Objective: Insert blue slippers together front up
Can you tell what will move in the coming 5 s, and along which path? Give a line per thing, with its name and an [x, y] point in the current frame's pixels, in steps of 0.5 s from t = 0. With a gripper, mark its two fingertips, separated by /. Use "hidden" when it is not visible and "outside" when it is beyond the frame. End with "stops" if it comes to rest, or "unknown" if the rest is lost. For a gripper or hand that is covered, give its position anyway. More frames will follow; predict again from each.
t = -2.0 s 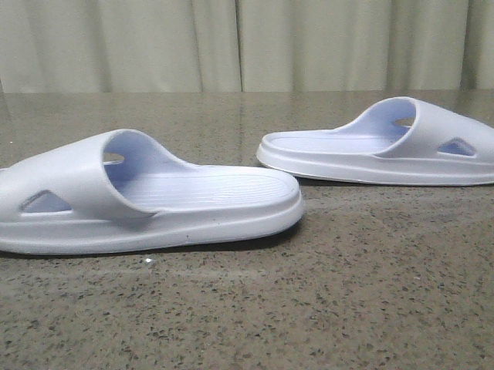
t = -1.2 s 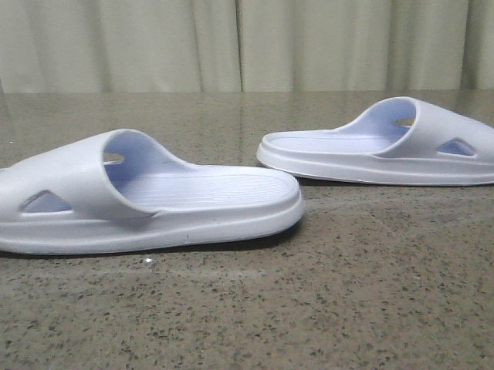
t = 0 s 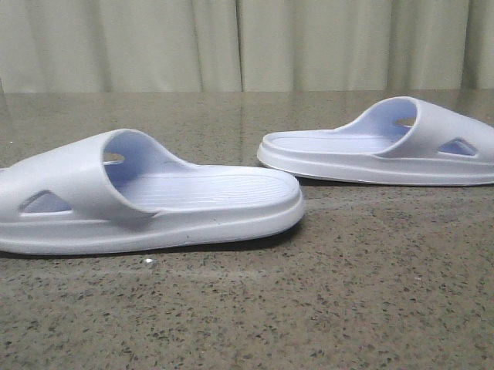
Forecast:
pale blue slipper: [139, 199] [139, 199] [139, 199] [139, 199] [139, 199] [139, 199] [139, 199] [139, 199] [139, 199] [142, 195] [145, 177]

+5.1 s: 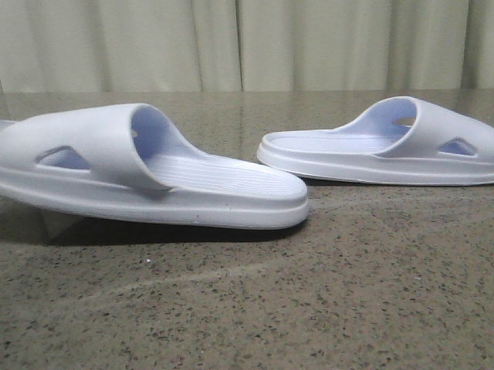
pale blue slipper: [145, 173] [161, 76] [159, 66] [158, 59] [158, 59] [158, 60] [157, 60] [157, 61] [159, 59] [160, 51] [159, 43]
pale blue slipper: [387, 146] [387, 146] [387, 146] [387, 146] [387, 146] [387, 146] [387, 146] [386, 146] [394, 127] [386, 83] [373, 37]

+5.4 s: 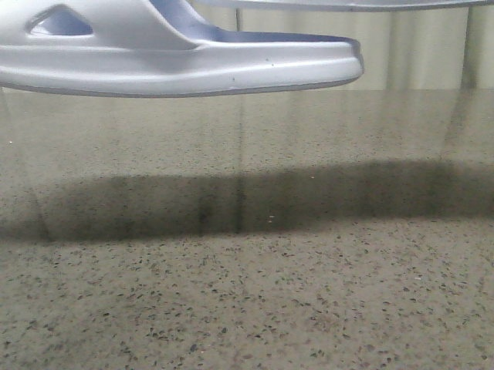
pale blue slipper: [158, 37] [170, 19] [188, 13] [196, 23] [192, 50] [191, 59] [207, 37] [210, 35] [192, 51] stops
pale blue slipper: [363, 0] [356, 1] [364, 0] [364, 7] [356, 25] [351, 31] [357, 20] [347, 18] [317, 38] [316, 39] [322, 38]

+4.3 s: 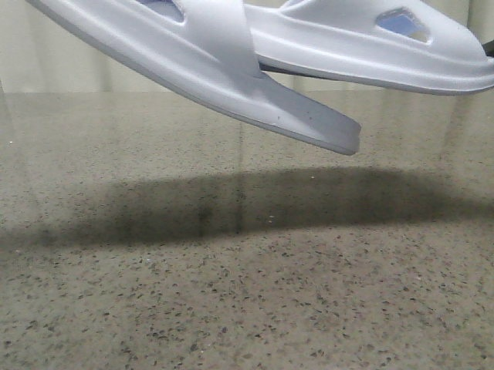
pale blue slipper: [190, 51] [192, 51] [195, 45] [198, 41] [192, 90] [186, 140] [184, 166] [185, 173] stops
pale blue slipper: [313, 40] [320, 38] [329, 28] [338, 14] [329, 62] [320, 111] [313, 127] stops
left gripper: outside outside outside [45, 10]/[27, 15] [56, 58]/[39, 72] [68, 107]/[52, 130] [73, 93]/[40, 169] [52, 96]/[10, 160] [46, 0]/[20, 9] outside outside

